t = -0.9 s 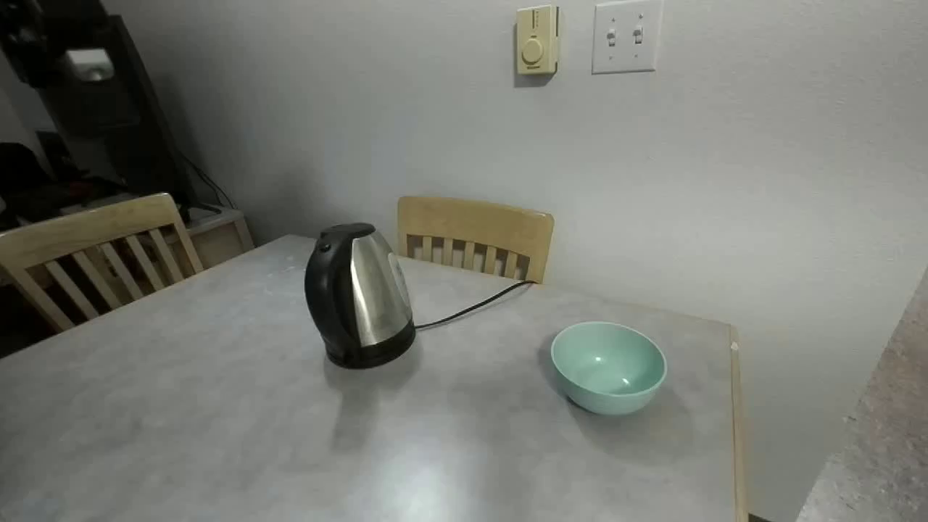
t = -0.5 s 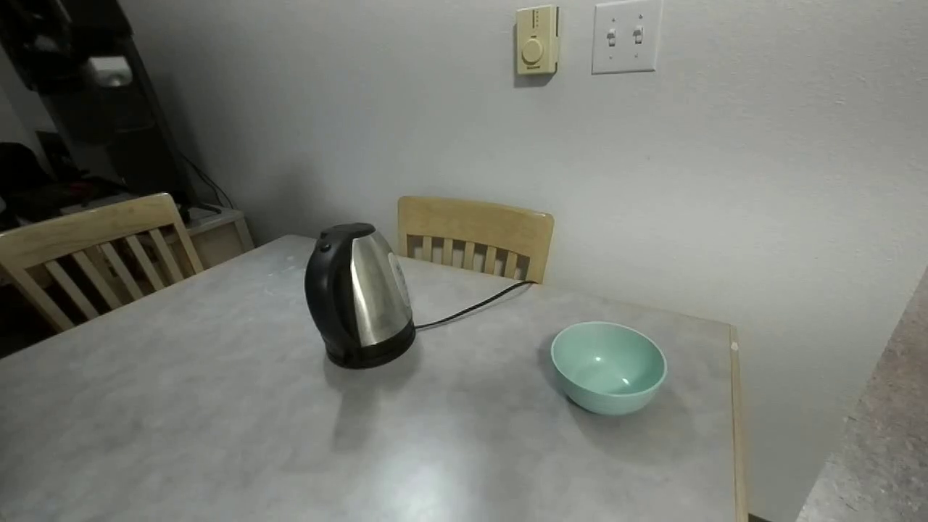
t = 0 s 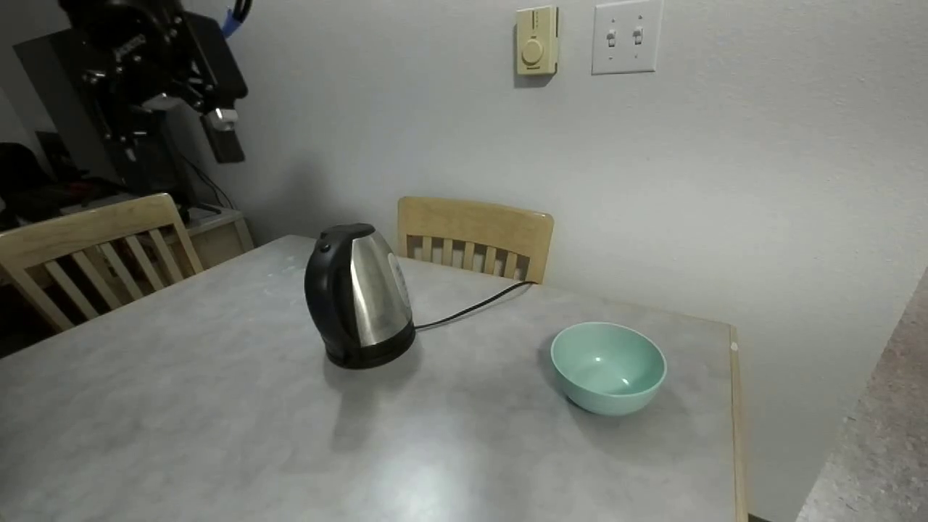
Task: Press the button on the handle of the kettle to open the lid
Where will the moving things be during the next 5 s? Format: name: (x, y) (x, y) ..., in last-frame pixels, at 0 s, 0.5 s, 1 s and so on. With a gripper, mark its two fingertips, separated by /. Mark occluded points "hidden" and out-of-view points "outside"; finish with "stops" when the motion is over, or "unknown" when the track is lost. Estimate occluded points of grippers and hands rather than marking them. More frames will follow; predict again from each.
gripper: (234, 161)/(168, 185) (291, 174)/(213, 194) (295, 175)/(217, 192) (314, 206)/(262, 207) (314, 210)/(304, 210) (321, 213)/(320, 213) (338, 246)/(337, 246) (339, 246)/(338, 246) (342, 235)/(342, 234) (345, 217)/(345, 217) (326, 207)/(326, 207)

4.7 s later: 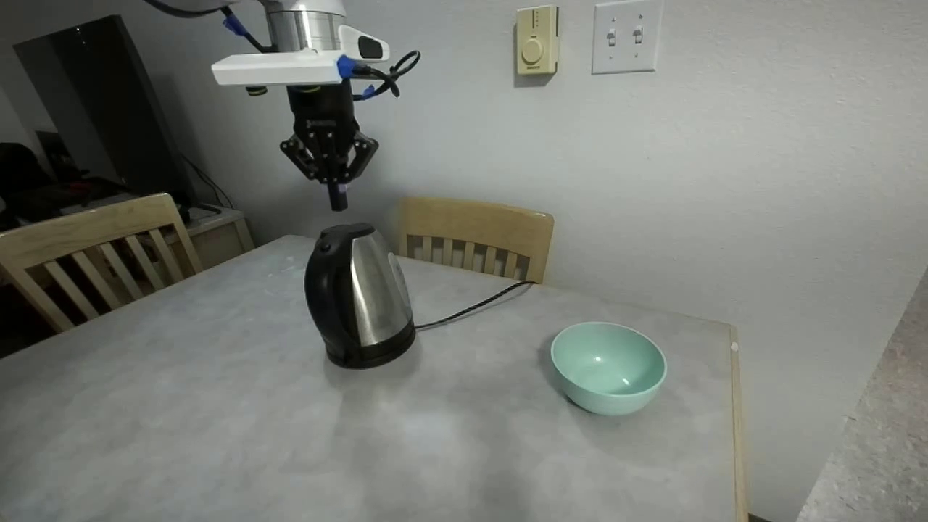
black kettle lid: (347, 231) (347, 231) (347, 231) (347, 231) (347, 231) (346, 229) (344, 223) (341, 216) (339, 212) stops
gripper: (341, 210)/(341, 210) (317, 212)/(316, 212) (313, 234)/(313, 234) (311, 262)/(310, 262) (312, 252)/(311, 252) (320, 231)/(319, 231) (327, 246)/(327, 246) (328, 247)/(327, 247) (320, 228)/(320, 228) (305, 189)/(304, 189) (314, 185)/(281, 184)

